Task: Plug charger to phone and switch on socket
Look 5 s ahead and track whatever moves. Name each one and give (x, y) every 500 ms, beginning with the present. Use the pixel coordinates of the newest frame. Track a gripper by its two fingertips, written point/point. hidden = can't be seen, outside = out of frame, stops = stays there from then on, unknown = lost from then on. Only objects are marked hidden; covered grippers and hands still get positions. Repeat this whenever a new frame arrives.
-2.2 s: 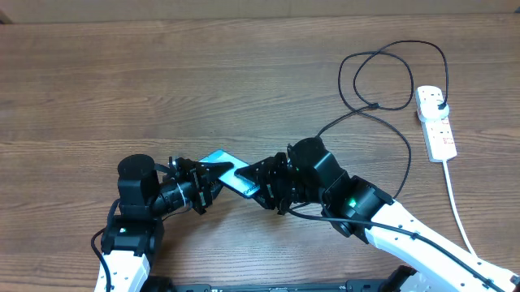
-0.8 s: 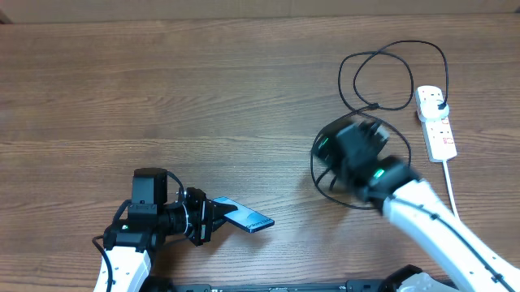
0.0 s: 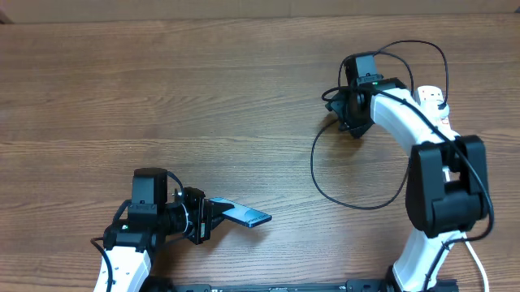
Galaxy smartphone: (238, 212) (237, 211) (236, 209) (229, 191) (220, 162) (251, 160) (246, 157) stops
black charging cable: (376, 118) (376, 118) (381, 120) (382, 126) (385, 129) stops
robot's left gripper: (231, 208)/(231, 208) (230, 208)/(230, 207) (228, 206)/(228, 206) (227, 187)/(227, 187) (221, 154)/(221, 154) (252, 152)/(252, 152) (246, 150)/(246, 150) stops
robot's right gripper: (335, 109)/(351, 126) (340, 116)/(341, 117) (346, 129)/(346, 129) (313, 165)/(314, 165) (296, 175)/(325, 174) (302, 157)/(338, 158) (308, 164)/(345, 164) (318, 162)/(355, 166) (338, 138)/(361, 151) (336, 146)/(353, 156) (341, 151)/(349, 156)

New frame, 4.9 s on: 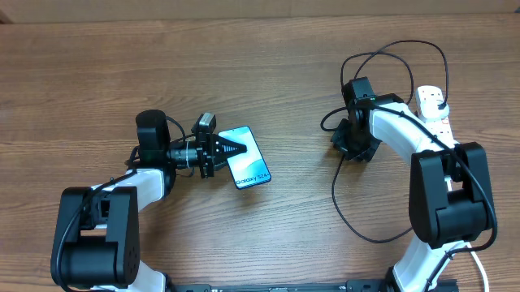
Galaxy smartphone: (245, 157) (245, 157) (244, 156) (251, 145) (256, 137) (255, 136) (255, 135) (255, 134) (255, 133) (256, 134) (259, 136)
black charging cable: (388, 127) (388, 128) (386, 128) (376, 132) (367, 136) stops
robot's left gripper: (246, 151)/(246, 150) (246, 150)/(246, 150) (246, 150)/(246, 150) (246, 124)/(246, 124) (260, 129)/(260, 129) (257, 128)/(257, 128) (257, 128)/(257, 128) (257, 125)/(257, 124) (257, 125)/(257, 124) (259, 126)/(259, 126) (263, 128)/(263, 128)
robot's right gripper: (341, 151)/(349, 155) (342, 154)/(342, 154) (328, 158)/(328, 158) (313, 195)/(313, 195) (282, 207)/(282, 207) (274, 208)/(274, 208) (274, 213)/(274, 213) (276, 214)/(276, 214) (281, 217)/(281, 217) (277, 219)/(277, 218) (275, 214)/(275, 214)

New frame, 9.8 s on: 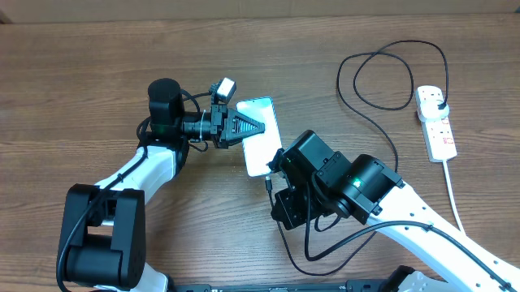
robot's right gripper: (276, 215)/(276, 215) (276, 215)/(276, 215) (276, 214)/(276, 214) (276, 213)/(276, 213) (276, 211)/(276, 211) (272, 204)/(273, 203) (265, 202)/(280, 195) (267, 199)/(276, 194) (265, 195)/(273, 192) (267, 195)/(268, 195) (266, 193)/(266, 193)

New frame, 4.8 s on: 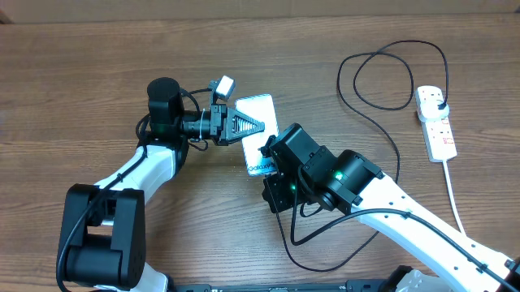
Galaxy smartphone: (259, 135) (259, 131) (258, 129) (266, 127) (294, 134) (272, 147) (241, 160) (247, 164) (252, 169) (250, 166) (249, 165)
robot's left gripper: (264, 128)/(264, 128) (264, 126)/(264, 125) (264, 123)/(264, 123) (270, 121)/(270, 121) (299, 129)/(299, 129) (273, 159)/(273, 159) (244, 155)/(245, 155) (254, 165)/(256, 164) (248, 164)/(256, 162) (240, 160)/(251, 159) (238, 160)/(249, 159)
robot's right gripper: (267, 194)/(267, 194) (267, 190)/(267, 190) (261, 188)/(266, 187) (252, 192)/(276, 182) (267, 188)/(305, 171) (321, 178)/(365, 162) (318, 171)/(362, 160) (316, 170)/(360, 159) (301, 163)/(345, 155) stops

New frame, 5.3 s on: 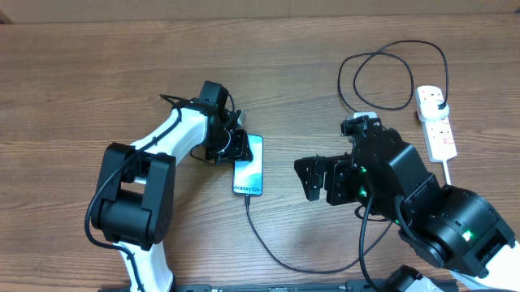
robot's left gripper: (238, 161)/(249, 159) (238, 161)/(249, 160) (238, 161)/(251, 161) (237, 161)/(254, 160) (232, 158)/(263, 156) (232, 158)/(263, 155) (231, 149)/(262, 147) stops
robot's right gripper: (300, 165)/(344, 159) (301, 166)/(345, 160) (301, 167)/(346, 161) (302, 169)/(347, 163) (329, 166)/(330, 166) (410, 156)/(410, 156) outside (508, 99)/(508, 99) (466, 116)/(466, 116) stops

